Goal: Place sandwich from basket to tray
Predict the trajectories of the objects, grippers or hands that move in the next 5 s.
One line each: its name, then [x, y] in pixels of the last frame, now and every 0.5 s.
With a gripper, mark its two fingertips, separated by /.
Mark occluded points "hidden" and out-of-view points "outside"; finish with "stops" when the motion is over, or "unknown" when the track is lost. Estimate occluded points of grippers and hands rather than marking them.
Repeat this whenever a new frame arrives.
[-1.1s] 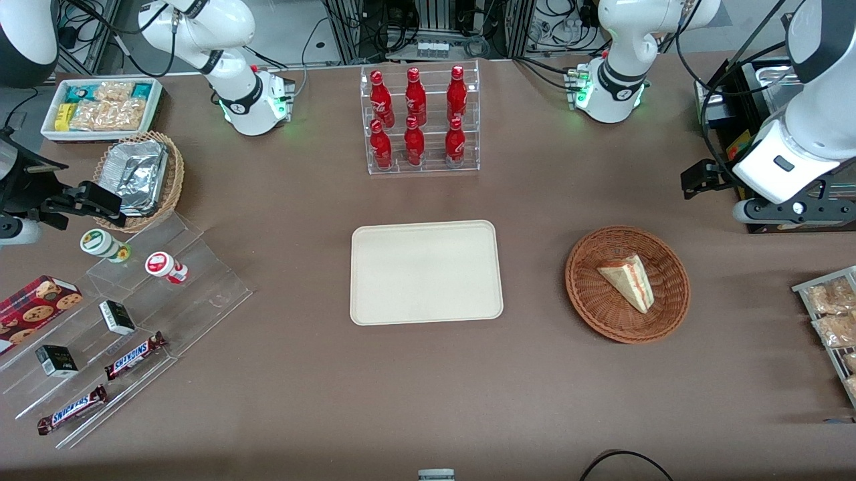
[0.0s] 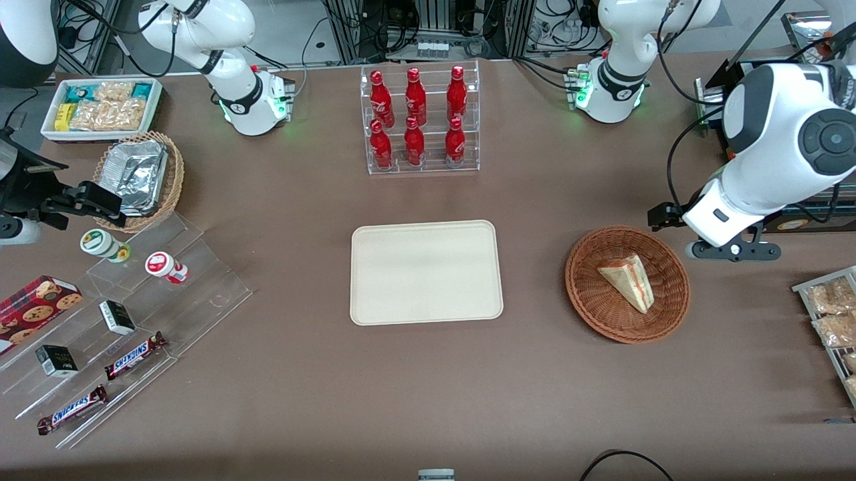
triangular sandwich: [629, 282] [629, 282] [629, 282] [629, 282] [629, 282] [629, 282] [630, 282] [632, 283] [610, 282] [552, 279] [500, 278]
gripper: [656, 227]/[703, 228] [648, 237]/[693, 238] [637, 251]/[678, 244] [634, 274]/[661, 250] [629, 278]/[652, 252] [622, 281]/[645, 255] [621, 280]/[639, 259] [630, 270]/[637, 262] [615, 273]/[620, 269] [551, 263]/[557, 261] [488, 254]/[494, 253]

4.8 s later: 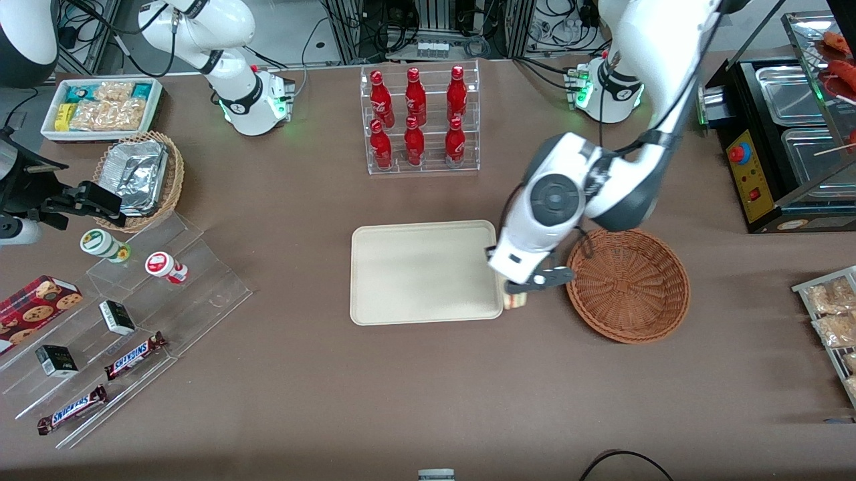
triangular sandwich: [514, 279] [476, 275] [438, 271] [426, 270] stops
gripper: [509, 259]/[515, 257] [454, 250]/[460, 249] [423, 251]/[429, 250] [422, 252]/[428, 250] [418, 256]/[435, 252] [404, 259]/[440, 250] [421, 252]/[461, 246] [476, 273]/[517, 262] [538, 285]/[582, 276] [597, 263]/[643, 258] [659, 202]/[708, 202]

